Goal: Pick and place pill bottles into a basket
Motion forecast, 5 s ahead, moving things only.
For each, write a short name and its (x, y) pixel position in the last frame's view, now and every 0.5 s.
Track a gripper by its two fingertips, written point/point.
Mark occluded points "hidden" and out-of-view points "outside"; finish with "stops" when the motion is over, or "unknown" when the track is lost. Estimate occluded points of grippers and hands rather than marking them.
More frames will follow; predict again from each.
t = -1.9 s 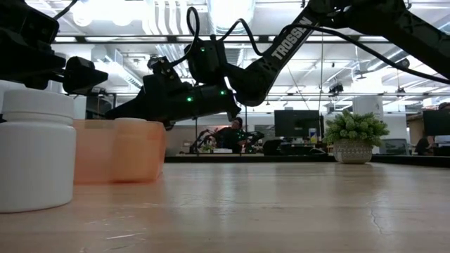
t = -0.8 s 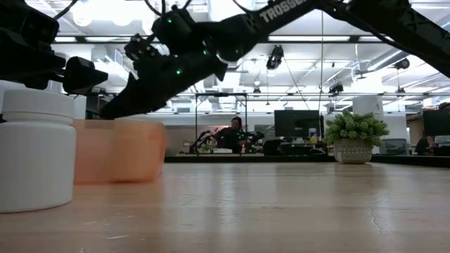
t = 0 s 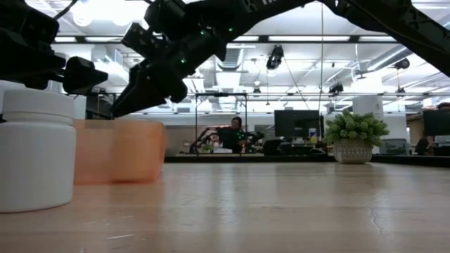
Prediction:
robot's left gripper: (104, 82)/(69, 73) (104, 82)/(69, 73) (104, 82)/(69, 72) (104, 82)/(69, 73) (104, 82)/(69, 73) (104, 82)/(69, 73) (108, 64)/(74, 50) (108, 63)/(74, 49) (108, 64)/(75, 49) (109, 50)/(75, 31) (109, 49)/(76, 23)
robot's right gripper: (113, 112)/(111, 109) (121, 115)/(118, 111) (113, 100)/(110, 95) (113, 130)/(109, 123) (124, 120)/(120, 116) (142, 72)/(137, 76) (145, 35)/(140, 48) (150, 21)/(149, 34) outside/(230, 5) (290, 17)/(287, 30) (318, 55)/(314, 66)

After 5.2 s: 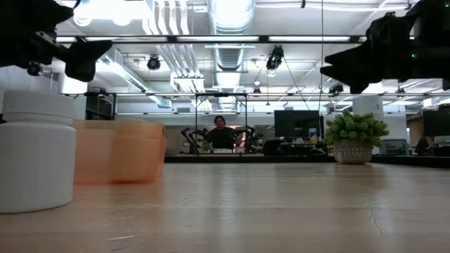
white-capped pill bottle: (130, 148) (130, 148) (130, 148) (130, 148) (130, 148) (130, 148) (130, 148) (124, 148) (114, 148) stops
robot's left gripper: (112, 52)/(83, 27) (120, 77)/(109, 60) (127, 83)/(123, 67) (117, 97)/(124, 85) (105, 115)/(114, 105) (105, 130)/(118, 123) (101, 147)/(113, 146) (101, 147)/(109, 147) (108, 143)/(113, 142) stops
robot's right gripper: (323, 62)/(319, 72) (333, 86)/(329, 94) (335, 100)/(332, 105) (336, 101)/(332, 105) (336, 101)/(331, 104) stops

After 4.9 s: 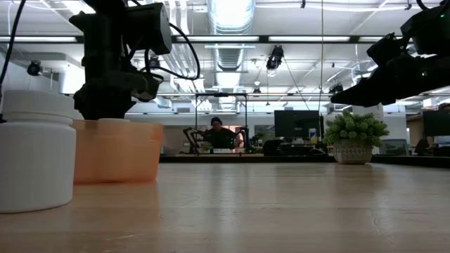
translucent orange basket: (101, 152) (104, 152) (122, 151) stops
robot's left gripper: (110, 141)/(114, 140) (119, 140)/(124, 138) (190, 111)/(196, 103) (213, 79)/(218, 68) (212, 83)/(219, 74) (210, 87)/(217, 77) (200, 98)/(221, 71) (196, 103)/(215, 79) (169, 97)/(193, 81) (148, 106)/(176, 95) (145, 124)/(176, 116)

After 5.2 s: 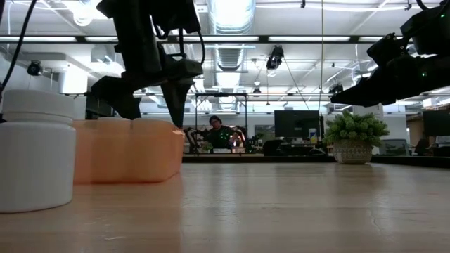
translucent orange basket: (122, 151) (124, 151) (128, 151) (133, 151) (133, 151) (133, 151) (137, 151) stops
small white pill bottle: hidden hidden hidden hidden hidden hidden hidden hidden hidden (204, 57) (216, 28)
white-capped pill bottle: (112, 148) (114, 148) (118, 148) stops
robot's left gripper: (143, 128)/(175, 121) (134, 144)/(167, 139) (142, 150)/(175, 144) (145, 149)/(178, 143) (145, 149)/(176, 144) (149, 151)/(166, 148) (160, 140)/(173, 137) (154, 132)/(166, 130) (159, 105)/(170, 101) (200, 56)/(208, 49) (234, 25)/(240, 15)
robot's right gripper: (335, 98)/(330, 101) (335, 98)/(330, 101) (335, 98)/(330, 101) (335, 98)/(330, 101) (335, 98)/(330, 101) (335, 98)/(330, 101) (335, 98)/(330, 101) (335, 98)/(330, 101) (335, 98)/(330, 101) (335, 98)/(330, 101) (331, 84)/(328, 95)

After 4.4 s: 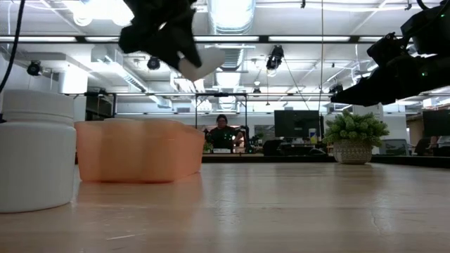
small white pill bottle: (202, 63) (213, 34) (225, 4) (230, 20) (230, 26) (230, 29) (232, 32) (234, 34) (234, 38) (204, 66) (181, 96)
robot's left gripper: (185, 65)/(194, 59) (233, 34)/(240, 25) (220, 19)/(220, 7) (224, 42)/(224, 32) (224, 43)/(223, 34) (224, 45)/(222, 35) (227, 42)/(226, 32) (227, 52)/(225, 40) (201, 56)/(194, 32) (172, 33)/(163, 9) (170, 37)/(160, 12)
robot's right gripper: (335, 98)/(330, 101) (333, 94)/(330, 101) (331, 45)/(326, 61) (305, 29)/(302, 44) (252, 19)/(249, 34) outside/(247, 15) (224, 1)/(219, 18) (218, 12)/(215, 24) (218, 20)/(216, 30) (186, 49)/(185, 58) (162, 79)/(163, 86)

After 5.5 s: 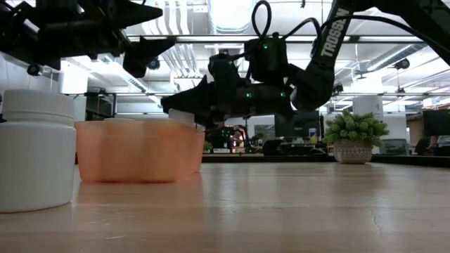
small white pill bottle: (181, 122) (185, 131) (185, 140) hidden hidden hidden hidden hidden hidden hidden hidden
robot's left gripper: (171, 40)/(162, 15) (171, 40)/(162, 16) (171, 40)/(162, 16) (171, 40)/(162, 16) (172, 51)/(164, 26) (177, 61)/(178, 37) (175, 73)/(184, 48) (183, 88)/(197, 67) (184, 93)/(199, 71) (183, 113)/(201, 95) (180, 106)/(200, 94)
robot's right gripper: (162, 103)/(163, 109) (166, 112)/(168, 117) (166, 114)/(170, 119) (165, 113)/(171, 120) (167, 105)/(172, 111) (201, 93)/(203, 98) (256, 66)/(255, 69) (292, 62)/(292, 62) (316, 73)/(316, 73) (334, 77)/(334, 77) (345, 77)/(345, 77)

